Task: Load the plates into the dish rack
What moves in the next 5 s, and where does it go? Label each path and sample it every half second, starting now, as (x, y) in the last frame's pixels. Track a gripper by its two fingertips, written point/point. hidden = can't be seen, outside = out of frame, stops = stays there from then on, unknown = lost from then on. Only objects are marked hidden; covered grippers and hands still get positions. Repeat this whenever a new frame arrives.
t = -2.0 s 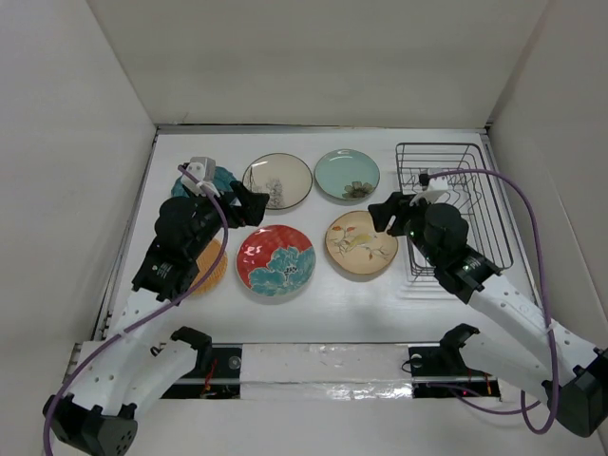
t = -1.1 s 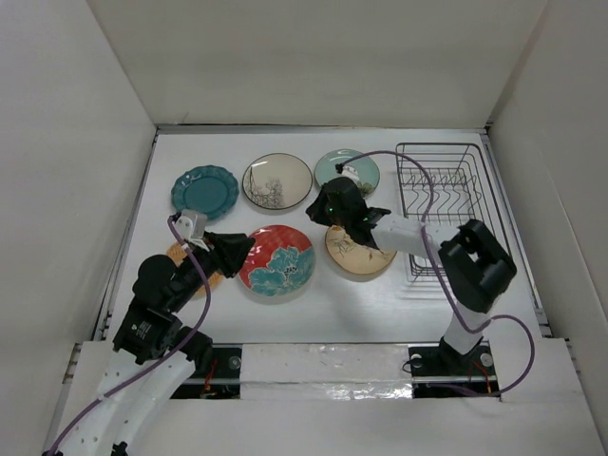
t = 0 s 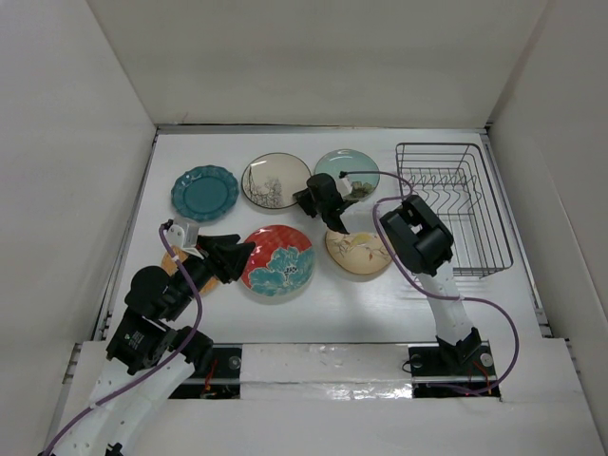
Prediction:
cream plate with tree pattern: (276, 180) (277, 180) (282, 165) (387, 122) (472, 120) (491, 137) (502, 155) (492, 162) (495, 162) (497, 162) (501, 157)
robot's left gripper: (240, 235)/(253, 241) (240, 235)/(252, 241) (240, 235)/(252, 241) (239, 239)/(251, 245) (236, 245)/(247, 253) (230, 244)/(243, 252) stops
robot's right gripper: (296, 195)/(298, 198) (298, 195)/(299, 195) (304, 177)/(304, 177) (383, 140)/(383, 140) (512, 141)/(512, 141) (516, 160)/(517, 160) (529, 138)/(530, 138) (517, 145)/(517, 145) (520, 140)/(521, 140) (514, 149)/(514, 149) (523, 140)/(524, 140)

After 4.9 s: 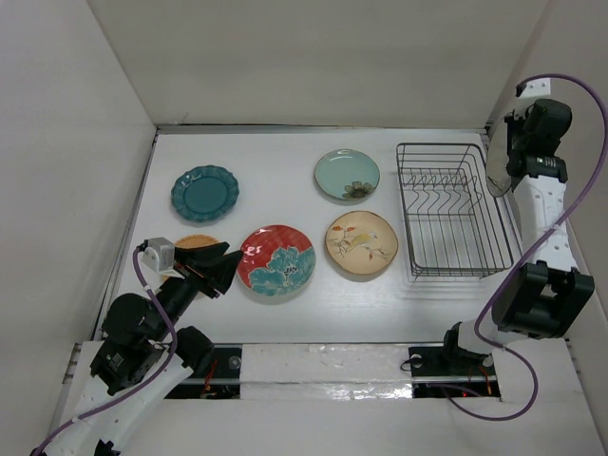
cream plate with tree pattern: (502, 156) (496, 162) (488, 168) (478, 177) stops
red plate with teal flower: (275, 260) (275, 260) (275, 260) (275, 260) (275, 260) (275, 260) (275, 260) (272, 267) (268, 268) (349, 165) (446, 142)
robot's left gripper: (228, 243)/(241, 249) (228, 243)/(241, 249) (228, 243)/(241, 249) (229, 242)/(241, 249) (231, 242)/(244, 248) (244, 243)/(246, 244) (247, 242)/(251, 243) (247, 241)/(250, 243) (244, 241)/(247, 242) (240, 241)/(244, 242) (237, 242)/(241, 243)
robot's right gripper: (526, 135)/(526, 135) (520, 142)/(520, 142) (510, 145)/(511, 145) (495, 163)/(498, 162) (486, 141)/(508, 146) (336, 172)/(337, 172) (286, 234)/(299, 226) (289, 248)/(293, 245) (285, 252)/(285, 252) (360, 156)/(360, 156) (480, 140)/(481, 140)

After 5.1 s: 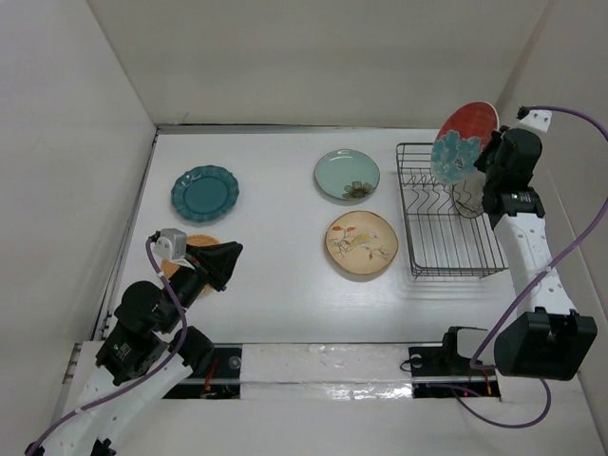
red plate with teal flower: (465, 142) (486, 152) (476, 164) (466, 177) stops
orange woven plate: (195, 265) (195, 265) (195, 265) (195, 265) (195, 265) (195, 265) (195, 265) (199, 268) (229, 270) (426, 151) (468, 154)
robot's right gripper: (490, 146)/(490, 146) (511, 147)/(511, 147) (500, 155)/(501, 155) (485, 172)/(485, 172) (478, 139)/(505, 146) (326, 169)/(326, 169) (222, 264)/(237, 261) (216, 264)/(220, 265) (243, 261)/(243, 261) (450, 141)/(450, 141) (488, 152)/(488, 152)

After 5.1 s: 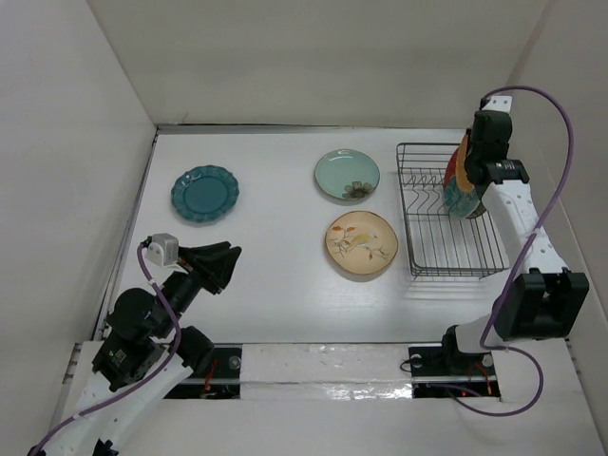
orange woven plate: (468, 160) (456, 180) (454, 185) stops
tan plate with bird pattern: (361, 242) (361, 242) (361, 242) (361, 242) (361, 242) (361, 242) (358, 244) (339, 248) (313, 252) (305, 252) (301, 249)
robot's left gripper: (229, 242)/(239, 246) (229, 242)/(239, 246) (234, 239)/(242, 241) (276, 242)/(279, 242) (306, 245)/(322, 244) (322, 243)/(333, 241) (334, 236)/(336, 235) (306, 241)/(308, 240) (277, 243)/(279, 242) (267, 241)/(270, 240) (270, 241)/(272, 241)
robot's right gripper: (487, 156)/(487, 156) (467, 185)/(467, 185) (439, 165)/(468, 171) (378, 193)/(378, 193) (353, 218)/(367, 214) (348, 219)/(361, 215) (348, 219)/(360, 215) (349, 223)/(349, 223) (330, 242)/(350, 238) (327, 242)/(344, 238) (313, 252)/(322, 245)

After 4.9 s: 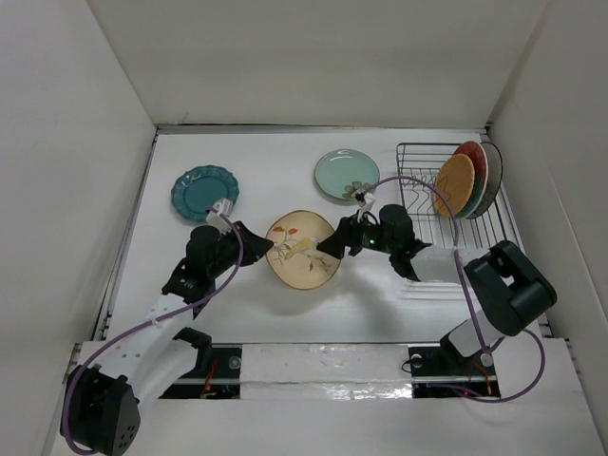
tan plate with bird pattern: (303, 250) (295, 246) (304, 226) (402, 152) (462, 163) (456, 164) (444, 180) stops
robot's left gripper: (268, 241)/(271, 240) (260, 231)/(263, 231) (229, 200)/(253, 203) (227, 217)/(236, 219) (226, 219)/(236, 222) (229, 220)/(239, 222) (231, 219)/(240, 222) (232, 219)/(241, 222) (236, 220)/(238, 221) (236, 224)/(239, 225) (236, 228)/(239, 229)
robot's right gripper: (316, 247)/(327, 240) (316, 244)/(316, 244) (330, 221)/(330, 220) (423, 163)/(425, 164) (478, 169)/(480, 169) (473, 169)/(475, 169) (460, 187)/(461, 187) (453, 160)/(474, 168) (354, 170)/(354, 170) (336, 184)/(349, 204) (346, 193)/(350, 214)

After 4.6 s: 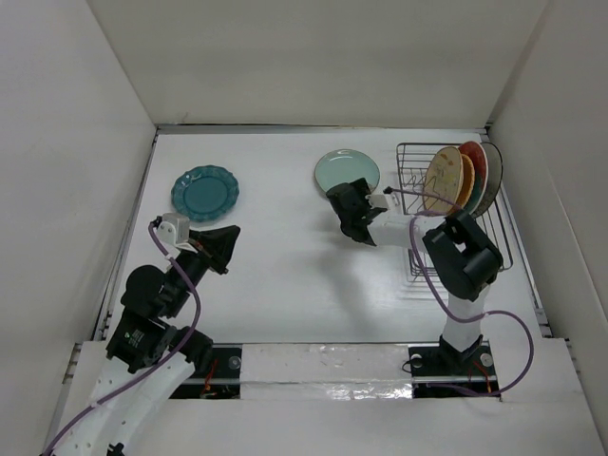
pale green plate with flower: (347, 175) (345, 173) (344, 172) (326, 184) (313, 199) (308, 195) (335, 172) (384, 164) (428, 162) (439, 168) (435, 176)
robot's right gripper: (340, 189)/(350, 212) (348, 191)/(351, 209) (348, 197)/(348, 199) (331, 214)/(331, 214) (322, 215)/(329, 224) (326, 216)/(326, 216) (360, 188)/(360, 188) (482, 156)/(482, 156) (473, 157)/(473, 157) (456, 167)/(456, 167) (444, 178)/(449, 179)

